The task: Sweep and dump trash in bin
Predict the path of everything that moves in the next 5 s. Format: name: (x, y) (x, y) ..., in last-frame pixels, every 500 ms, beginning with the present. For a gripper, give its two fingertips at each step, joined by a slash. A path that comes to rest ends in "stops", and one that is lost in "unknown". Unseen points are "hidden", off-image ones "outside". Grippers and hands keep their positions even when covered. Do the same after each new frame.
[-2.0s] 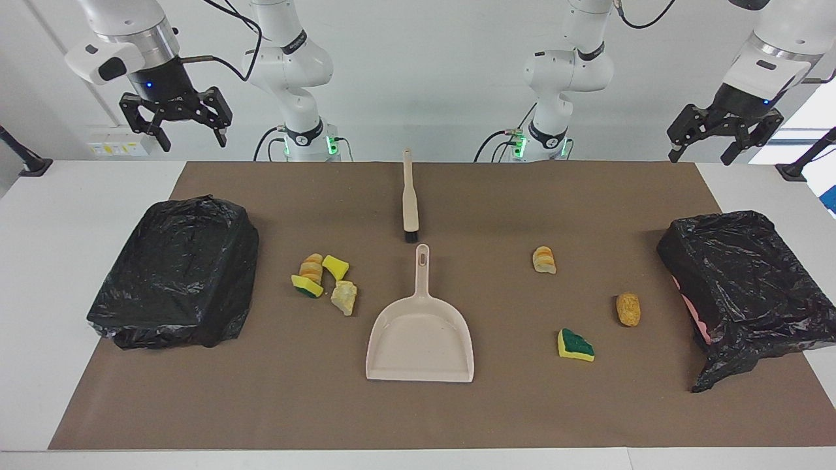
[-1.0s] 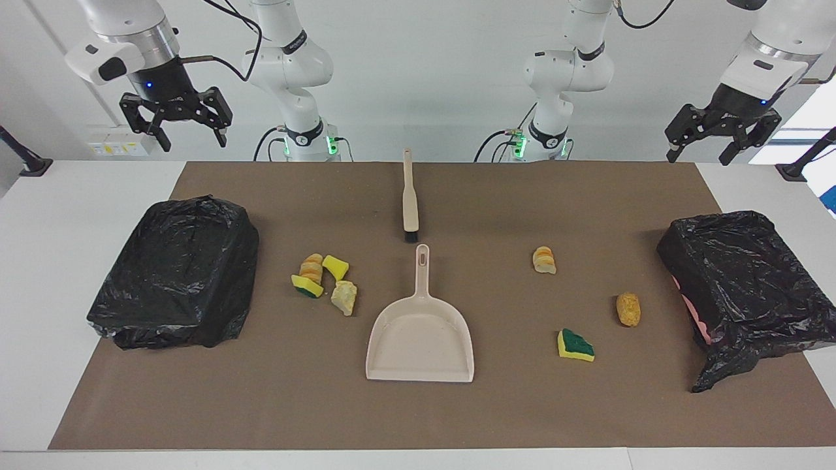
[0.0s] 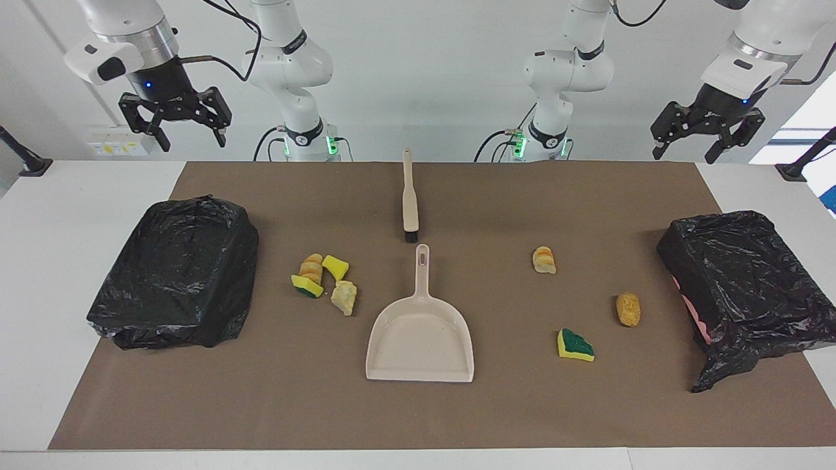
beige hand brush: (410, 198) (410, 198) (410, 198) (410, 198) (410, 198) (410, 198) (411, 198) (417, 197) (462, 210) (547, 244) (620, 274)
robot's left gripper: (660, 156)/(709, 159) (625, 155)/(673, 160) (536, 173)/(580, 177) (466, 177)/(505, 180) (417, 182)/(451, 183) (397, 181)/(427, 182) (399, 182)/(422, 181) (410, 180)/(419, 180) (454, 183)/(463, 183) (538, 217)/(548, 217) (609, 242)/(620, 241)
robot's right gripper: (170, 148)/(221, 144) (169, 148)/(220, 145) (165, 148)/(216, 145) (165, 147)/(216, 144) (184, 164)/(234, 160) (233, 213)/(281, 212) (281, 230)/(326, 228) (299, 245)/(343, 243) (322, 245)/(364, 243) (356, 276)/(396, 274) (396, 278)/(434, 274)

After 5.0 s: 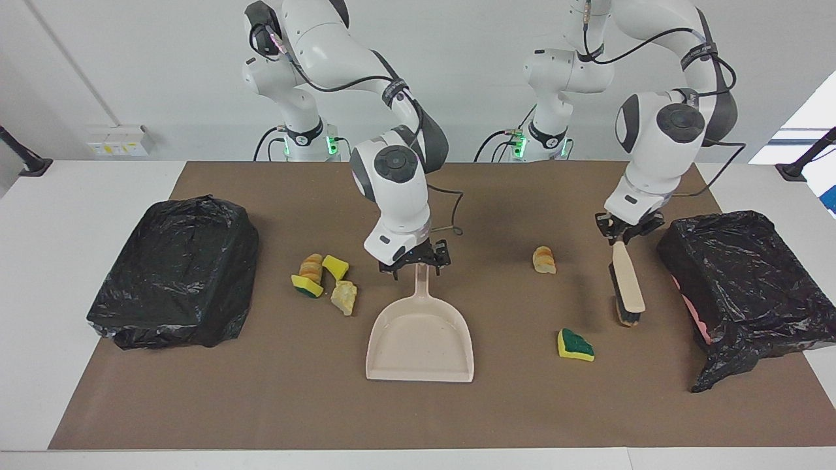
beige dustpan: (419, 329) (419, 329) (430, 330) (451, 327) (460, 311) (462, 286) (466, 270) (469, 261) stops
beige hand brush: (626, 277) (654, 281) (623, 273) (594, 264) (605, 287) (629, 327) (626, 343) (604, 321) (584, 279) (551, 263) (513, 248)
brown bread roll: (628, 309) (628, 309) (601, 299) (564, 286) (556, 283) (556, 283) (556, 283) (555, 282) (548, 273) (516, 262) (460, 249)
small croissant piece: (543, 260) (543, 260) (543, 260) (543, 260) (543, 260) (543, 260) (543, 260) (543, 259) (543, 256) (538, 249) (528, 242)
green and yellow sponge: (575, 345) (575, 345) (575, 345) (575, 345) (575, 345) (575, 345) (573, 343) (563, 330) (544, 299) (522, 291) (488, 277)
robot's left gripper: (615, 243)/(625, 243) (653, 254)/(664, 255) (627, 245)/(638, 247) (588, 232)/(598, 235) (610, 250)/(621, 253) (644, 295)/(655, 300) (640, 314)/(651, 319) (627, 299)/(635, 306) (603, 252)/(611, 259) (565, 237)/(574, 241) (508, 221)/(516, 224)
robot's right gripper: (398, 277)/(436, 273) (405, 272)/(440, 267) (417, 272)/(430, 270) (416, 274)/(428, 269) (409, 273)/(418, 264) (406, 261)/(411, 251) (412, 250)/(416, 240) (415, 242)/(418, 233) stops

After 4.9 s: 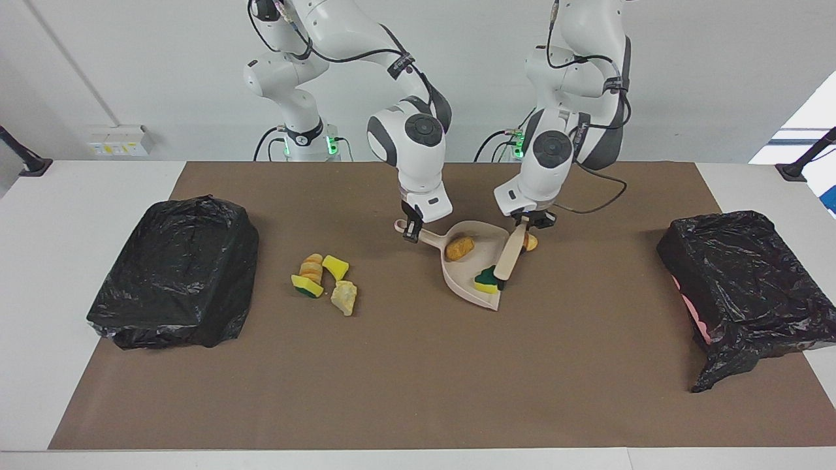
beige dustpan: (469, 261) (469, 261) (469, 261) (468, 260) (468, 259) (468, 258) (461, 256) (451, 251) (444, 246) stops
beige hand brush: (512, 249) (514, 242) (555, 242) (555, 226) (550, 218) (534, 210) (533, 209) (523, 208) (501, 209) (478, 211) (465, 210)
brown bread roll: (460, 248) (459, 252) (458, 252) (457, 252) (457, 251) (457, 251) (451, 249) (440, 246) (433, 242) stops
small croissant piece: (528, 242) hidden (507, 222) (507, 222) (507, 222) (507, 222) (505, 220) (498, 220) (483, 222) (464, 222) (450, 221)
green and yellow sponge: (489, 279) (487, 267) (529, 269) (529, 257) (534, 251) (528, 244) (528, 244) (522, 245) (499, 249) (471, 249) (450, 246)
robot's left gripper: (519, 225)/(527, 228) (513, 215)/(523, 218) (555, 213)/(565, 214) (548, 202)/(557, 202) (537, 197)/(545, 195) (517, 188)/(525, 185) (515, 187)/(523, 184) (511, 185)/(518, 182) (488, 192)/(496, 190) (461, 188)/(469, 187) (449, 187)/(457, 186)
robot's right gripper: (414, 242)/(417, 232) (414, 241)/(417, 232) (414, 241)/(417, 232) (413, 241)/(416, 232) (412, 241)/(416, 231) (412, 241)/(415, 231) (411, 240)/(415, 231) (388, 243)/(390, 233) (385, 240)/(385, 230) stops

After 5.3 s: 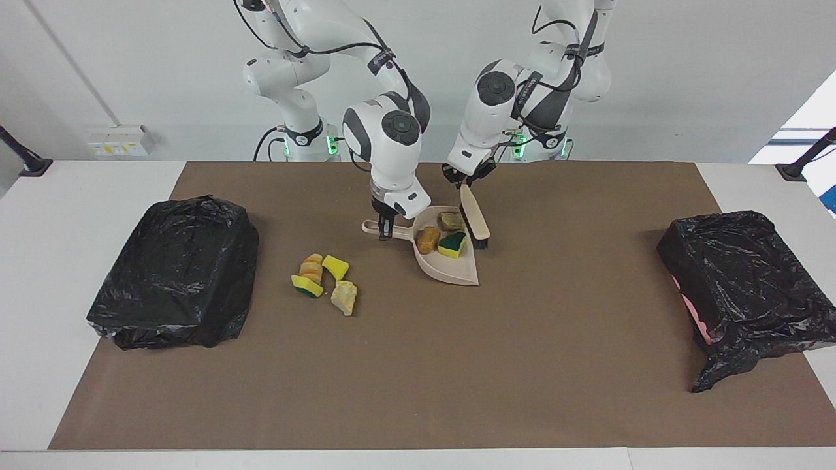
beige dustpan: (439, 243) (399, 248) (309, 240) (206, 236) (125, 236) (106, 242) (105, 238) (132, 234) (201, 242) (273, 264) (379, 299)
beige hand brush: (472, 209) (486, 199) (455, 187) (449, 187) (444, 188) stops
brown bread roll: (427, 239) (390, 241) (297, 230) (204, 224) (140, 222) (171, 228) (211, 225) (210, 226) hidden (210, 226) (210, 226)
small croissant piece: (451, 222) (424, 226) (342, 217) (248, 217) (182, 223) (195, 241) (212, 248) (212, 248) hidden (212, 248) (212, 248)
green and yellow sponge: (452, 245) (416, 251) (324, 243) (225, 241) (151, 244) (149, 253) (156, 262) (161, 274) hidden (161, 274) (161, 274)
robot's left gripper: (458, 186)/(466, 185) (473, 175)/(482, 173) (443, 167)/(451, 166) (438, 167)/(446, 166) (436, 170)/(447, 170) (436, 177)/(467, 177) (500, 186)/(539, 189) (582, 156)/(628, 162) (634, 157)/(684, 162) (654, 163)/(705, 167) (673, 160)/(724, 164)
robot's right gripper: (383, 239)/(384, 229) (343, 234)/(346, 223) (232, 214)/(240, 203) (105, 190)/(117, 180) (35, 198)/(48, 189) (23, 204)/(32, 193) (23, 210)/(27, 196) (51, 178)/(61, 166) (151, 175)/(167, 169) (249, 188)/(266, 187) (366, 228)/(380, 227)

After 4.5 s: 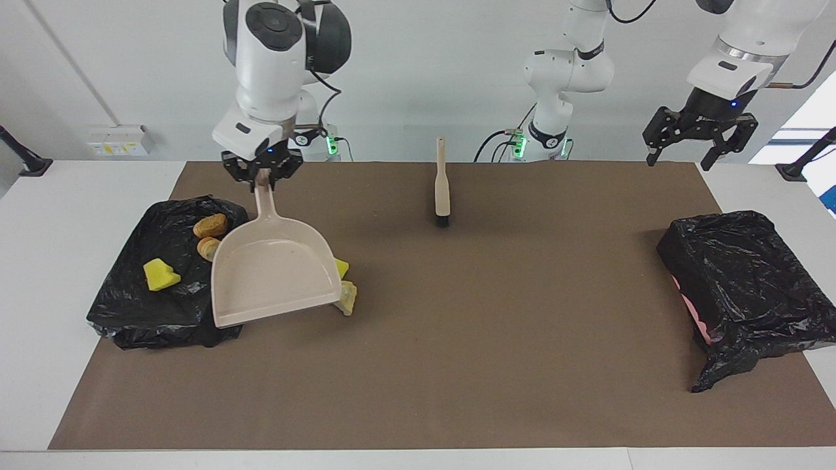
beige dustpan: (273, 264) (379, 299) (424, 316) (462, 331) stops
robot's left gripper: (654, 163)/(705, 167) (673, 160)/(724, 164) (668, 159)/(719, 164) (661, 158)/(712, 164) (658, 157)/(710, 163) (657, 156)/(708, 162) (642, 159)/(692, 166) (567, 212)/(613, 217) (491, 258)/(532, 260) (450, 271)/(488, 274) (439, 277)/(475, 280)
robot's right gripper: (249, 188)/(266, 187) (366, 228)/(380, 227) (439, 260)/(452, 260) (448, 271)/(461, 270) (449, 270)/(465, 269) (422, 259)/(461, 258) (378, 196)/(420, 198) (381, 154)/(419, 154) (408, 160)/(440, 161) (426, 165)/(456, 166) (428, 168)/(458, 170)

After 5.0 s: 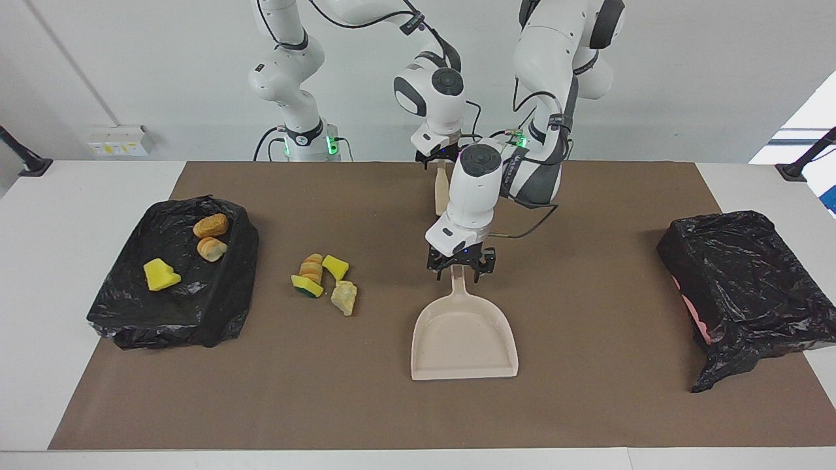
beige dustpan: (464, 329) (462, 329) (462, 321) (464, 306) (463, 295) (456, 285) (445, 279) stops
beige hand brush: (441, 185) (441, 185) (441, 186) (431, 184) (387, 186) (318, 207) (266, 238) (301, 251) (349, 257) (398, 249) (423, 235)
striped croissant: (311, 268) (311, 268) (311, 268) (311, 268) (311, 268) (311, 268) (311, 268) (321, 268) (369, 271) (418, 268) (441, 269)
yellow sponge piece with green base: (307, 286) (307, 286) (307, 286) (307, 286) (307, 286) (307, 286) (308, 286) (320, 288) (363, 294) (408, 293) (425, 287)
small yellow sponge piece: (336, 268) (336, 268) (336, 268) (336, 268) (336, 268) (336, 268) (336, 268) (342, 267) (384, 264) (430, 261) (453, 261)
pale croissant chunk: (344, 298) (344, 298) (344, 298) (344, 298) (344, 298) (344, 298) (344, 298) (349, 299) (381, 307) (417, 319) (418, 320)
robot's left gripper: (440, 278)/(474, 280) (452, 281)/(464, 282) (468, 270)/(480, 273) (491, 258)/(501, 265) (503, 257)/(510, 267) (494, 254)/(500, 264) (486, 252)/(491, 261) stops
robot's right gripper: (428, 168)/(457, 169) (428, 163)/(457, 165) (437, 165)/(449, 166) (438, 166)/(446, 166) (393, 151)/(401, 152) (303, 181)/(313, 183) (259, 207)/(270, 208) (294, 221)/(304, 220) (343, 229)/(353, 229) (394, 220)/(403, 219) (410, 196)/(419, 194)

